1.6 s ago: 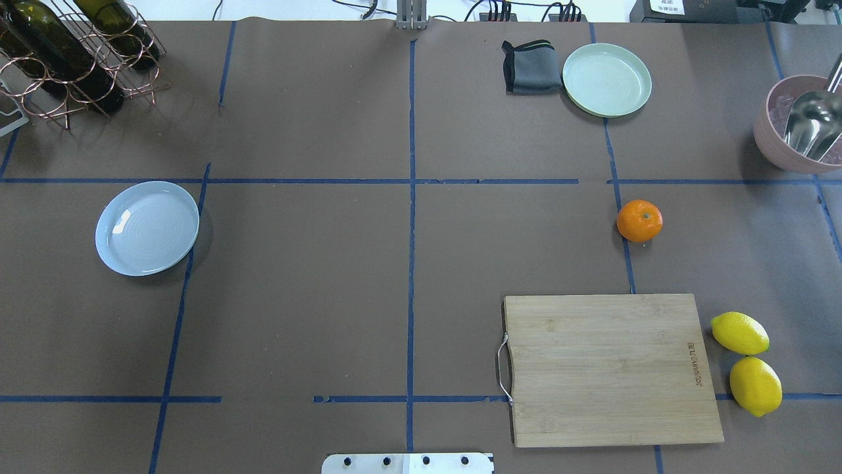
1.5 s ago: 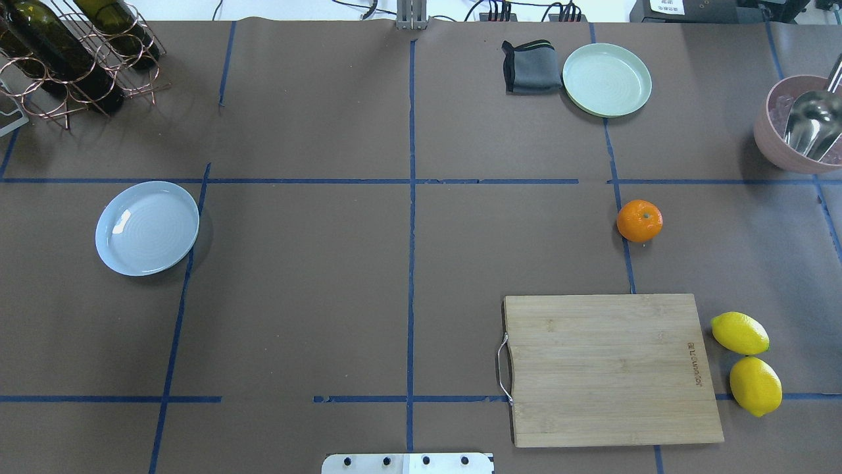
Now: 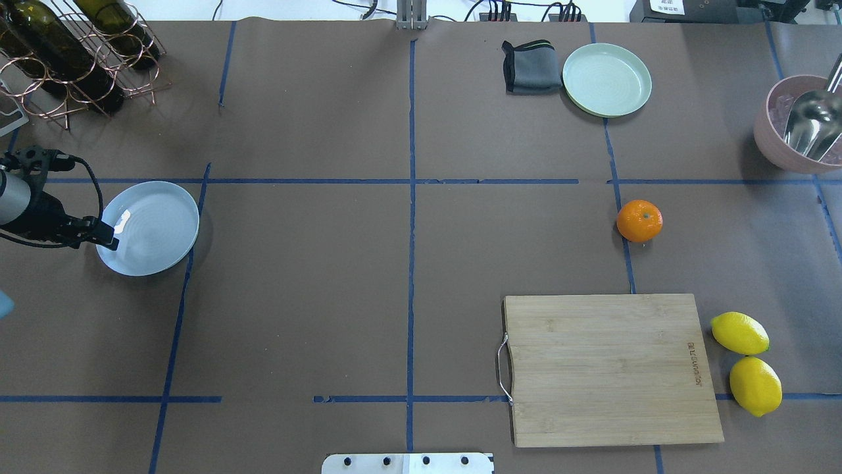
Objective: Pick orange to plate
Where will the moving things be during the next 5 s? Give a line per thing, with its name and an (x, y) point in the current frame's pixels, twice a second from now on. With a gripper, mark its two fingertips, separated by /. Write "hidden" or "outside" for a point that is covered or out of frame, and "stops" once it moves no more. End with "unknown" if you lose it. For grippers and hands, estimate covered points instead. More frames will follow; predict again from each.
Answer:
light blue plate: (147, 228) (169, 232) (227, 233) (363, 223) (413, 247) stops
orange: (639, 221) (639, 221) (639, 221) (639, 221) (639, 221) (639, 221) (639, 221) (639, 221) (639, 221) (639, 221) (615, 220)
robot's left gripper: (78, 243)/(115, 245) (103, 242)/(114, 243) (169, 220)/(170, 220) (314, 230)/(316, 230) (365, 254)/(366, 254) (355, 245)/(383, 239) (346, 236)/(389, 224) stops
robot's right gripper: outside outside outside outside outside (804, 180)/outside (659, 177)/(703, 177) (612, 202)/(657, 202) (615, 208)/(661, 208) (614, 220)/(659, 218) (611, 224)/(656, 221)

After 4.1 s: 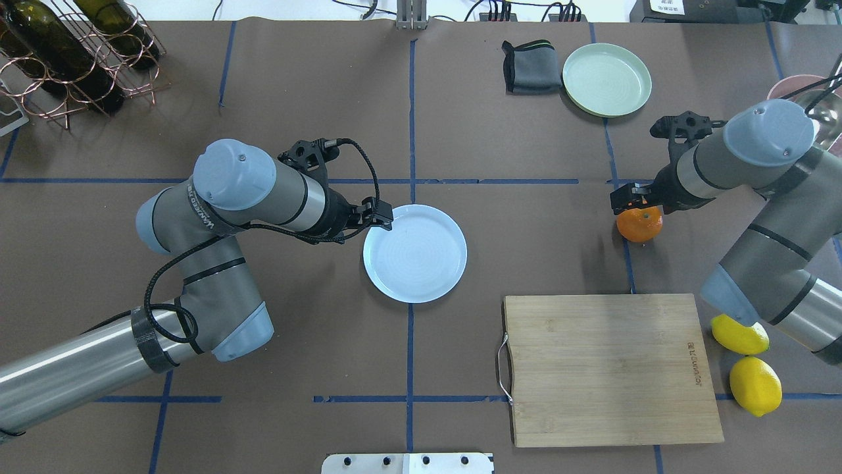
orange: (639, 221) (639, 221) (605, 220) (562, 219) (476, 243) (417, 258) (413, 254) stops
robot's left gripper: (345, 237)/(388, 226) (345, 237)/(389, 225) (346, 236)/(389, 224) (328, 194)/(372, 178) (252, 165)/(294, 146) (243, 167)/(285, 148) (243, 168)/(284, 149) (244, 168)/(285, 149) (242, 169)/(284, 150) (232, 171)/(274, 154) (128, 175)/(170, 177)
robot's right gripper: (616, 210)/(662, 210) (613, 222)/(659, 220) (611, 224)/(653, 221) (564, 214)/(601, 215) (443, 249)/(481, 255) (389, 257)/(427, 266) (392, 251)/(430, 260) (398, 248)/(436, 257) (396, 247)/(443, 257) (470, 235)/(523, 247) (643, 207)/(698, 210)

